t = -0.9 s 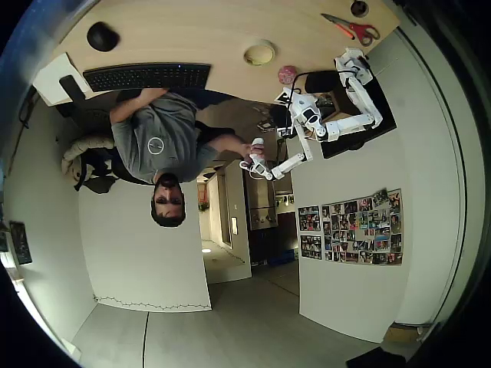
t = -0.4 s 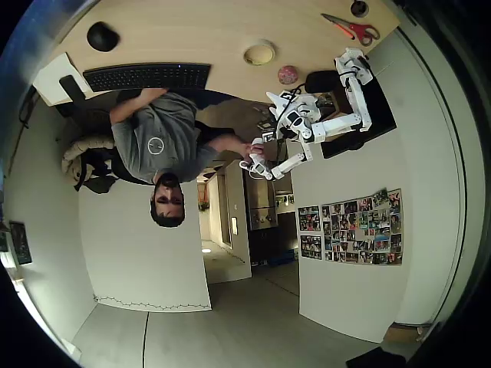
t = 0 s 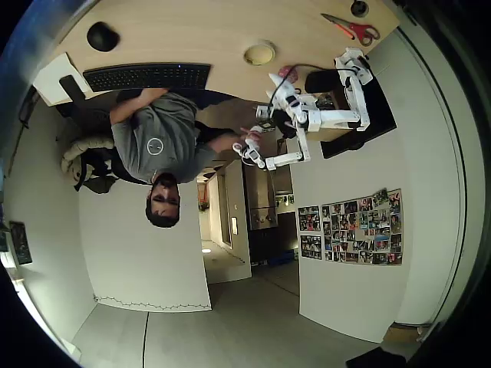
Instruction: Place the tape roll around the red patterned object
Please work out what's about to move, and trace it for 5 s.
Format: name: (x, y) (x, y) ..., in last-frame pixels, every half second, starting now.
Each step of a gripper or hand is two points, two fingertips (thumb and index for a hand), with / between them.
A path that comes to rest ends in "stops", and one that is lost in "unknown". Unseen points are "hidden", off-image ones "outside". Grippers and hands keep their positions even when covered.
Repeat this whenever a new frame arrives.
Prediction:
beige masking tape roll: (259, 52) (259, 52) (259, 52) (259, 52) (258, 53) (254, 56) (260, 75) (273, 104) (278, 97) (282, 90) (286, 84)
white robot gripper: (269, 74)/(267, 91) (271, 62)/(265, 79) (265, 66)/(265, 74) (260, 65)/(261, 69) (255, 63)/(257, 67) (253, 66)/(255, 69) (262, 84)/(262, 88) (277, 113)/(275, 116) (283, 106)/(281, 108) (288, 98)/(286, 101) (294, 93)/(291, 96)
hand on the right: (242, 146)/(259, 138) (242, 145)/(260, 137) (239, 148)/(256, 142) (236, 148)/(252, 143) (233, 146)/(249, 142) (234, 149)/(250, 148) (245, 156)/(260, 158) (262, 165)/(276, 167) (263, 159)/(278, 160) (264, 154)/(279, 152) (265, 151)/(281, 148)

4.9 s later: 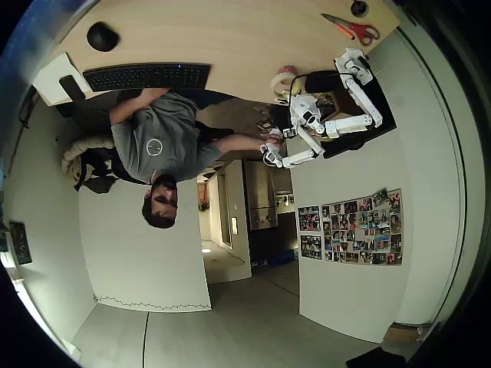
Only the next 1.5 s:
hand on the left: (165, 92)/(170, 88) (166, 92)/(171, 88) (169, 92)/(173, 88) (177, 94)/(179, 89)
hand on the right: (265, 149)/(280, 146) (269, 155)/(286, 152) (269, 159)/(288, 156) (260, 156)/(279, 153)

